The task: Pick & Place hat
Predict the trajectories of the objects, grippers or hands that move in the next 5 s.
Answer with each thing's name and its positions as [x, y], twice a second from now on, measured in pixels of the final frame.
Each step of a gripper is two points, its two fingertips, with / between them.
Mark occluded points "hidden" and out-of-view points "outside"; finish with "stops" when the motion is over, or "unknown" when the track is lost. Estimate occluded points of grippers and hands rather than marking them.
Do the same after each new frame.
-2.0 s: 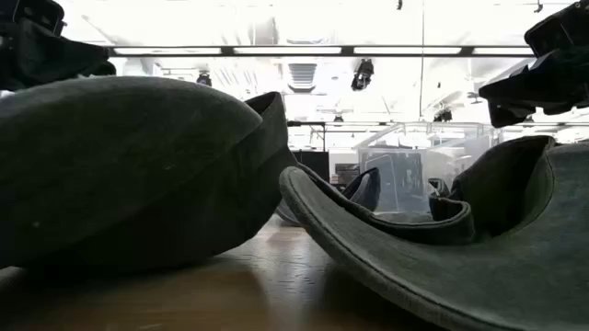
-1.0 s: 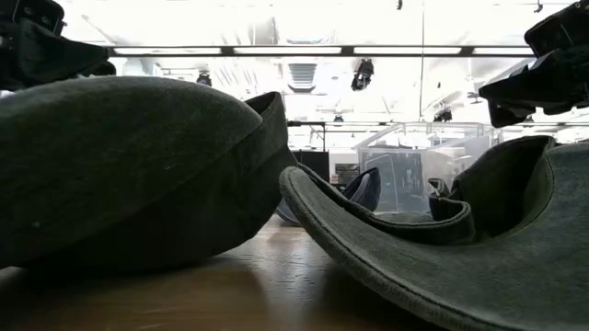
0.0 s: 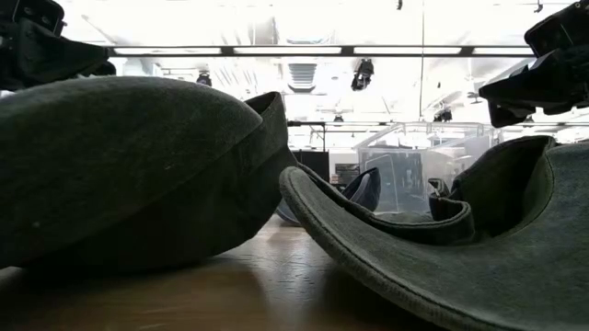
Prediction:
blue denim visor hat: [328, 198] [328, 198] [328, 198] [328, 198] [328, 198] [328, 198] [328, 198] [328, 198] [328, 198] [320, 186] [321, 145]
robot's right gripper: [481, 92]/[481, 92] [481, 92]/[481, 92] [478, 33]/[478, 33] [463, 53]/[456, 71] [390, 19]/[389, 56] [340, 130]/[365, 154] [346, 177]/[374, 188] [337, 179]/[365, 193] [343, 185]/[363, 194] [350, 186]/[351, 186] [361, 137]/[362, 137]

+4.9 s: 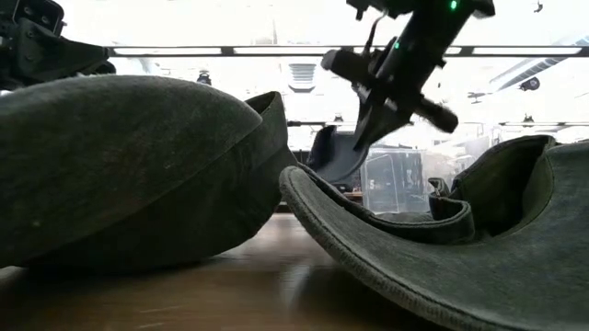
blue denim visor hat: [318, 161] [330, 84] [365, 101] [400, 117] [420, 143] [419, 167] [419, 181] stops
robot's right gripper: [354, 148]/[355, 148] [377, 69]/[377, 69] [418, 52]/[419, 52] [437, 91]/[437, 91] [455, 116]/[455, 116] [449, 129]/[452, 128] [429, 124]/[452, 117] [416, 90]/[438, 93] [472, 66]/[503, 77] outside outside

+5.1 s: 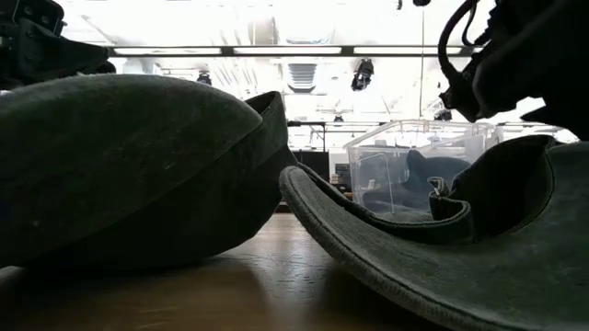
dark navy visor hat: hidden hidden [561, 179] [529, 118] [495, 84] [460, 49] [428, 26] [409, 57] [401, 124] [405, 150] [403, 153]
robot's right gripper: outside outside outside outside [579, 19]/[579, 19] outside outside [411, 31]/[411, 31] [392, 109]/[393, 109] [394, 125]/[399, 123] [376, 85]/[394, 84]

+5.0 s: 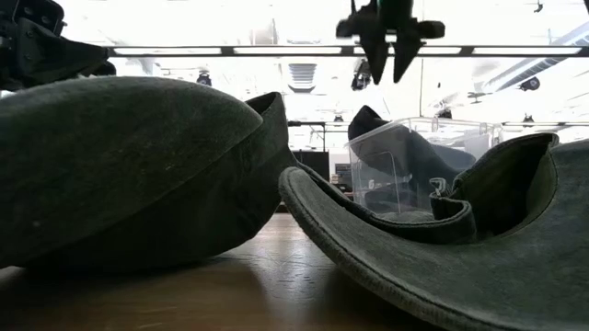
dark navy visor hat: [403, 153] [403, 153] [402, 156] [398, 168] [399, 162] stops
robot's left gripper: [103, 61]/[103, 61] [103, 61]/[103, 61] [103, 61]/[103, 61] [103, 61]/[103, 61] [103, 61]/[103, 61] [103, 61]/[103, 61] [103, 61]/[103, 61] [103, 59]/[103, 59] outside outside outside
robot's right gripper: [376, 85]/[394, 84] [353, 81]/[368, 82] [359, 117]/[366, 115] [374, 136]/[377, 135] [376, 97]/[389, 94] [328, 19]/[345, 30] outside outside outside/[322, 14] outside/[326, 14] outside/[324, 8]

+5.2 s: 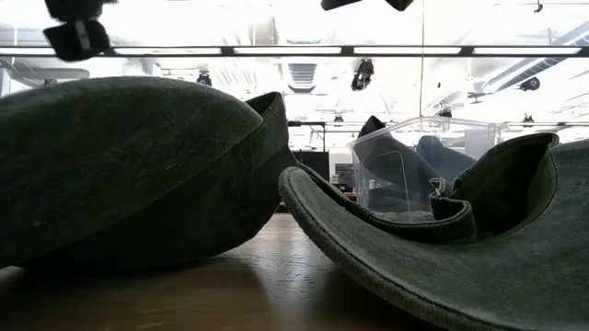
robot's left gripper: [123, 16]/outside [94, 43]/[89, 17] [16, 75]/[9, 49] outside [16, 69]/outside outside outside outside outside [41, 71]/[41, 71] [141, 41]/[141, 41]
robot's right gripper: outside/[321, 5] outside/[327, 17] [336, 44]/[349, 67] [350, 8]/[358, 43] [346, 10]/[357, 45] [348, 8]/[359, 45] outside/[349, 36] outside/[345, 33] outside/[346, 40] outside/[327, 21] outside/[284, 21]

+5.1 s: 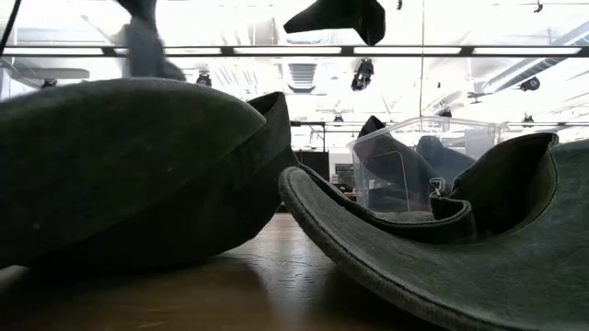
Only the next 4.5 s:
dark blue denim visor hat: [149, 74] [178, 68] [207, 62] [231, 53] [240, 47] [252, 47] [300, 40] [354, 30] [401, 69] [412, 113]
robot's left gripper: [157, 36]/[157, 36] [192, 4]/[192, 4] [200, 22]/[200, 22] [204, 21]/[204, 21] [199, 18]/[199, 18] [208, 14]/[207, 11] outside outside stops
robot's right gripper: outside/[284, 25] outside/[282, 9] outside [212, 21]/[243, 30] [237, 23]/[238, 23] [245, 16]/[246, 16] [289, 6]/[289, 6] outside [427, 41]/[427, 41] [427, 91]/[427, 91]

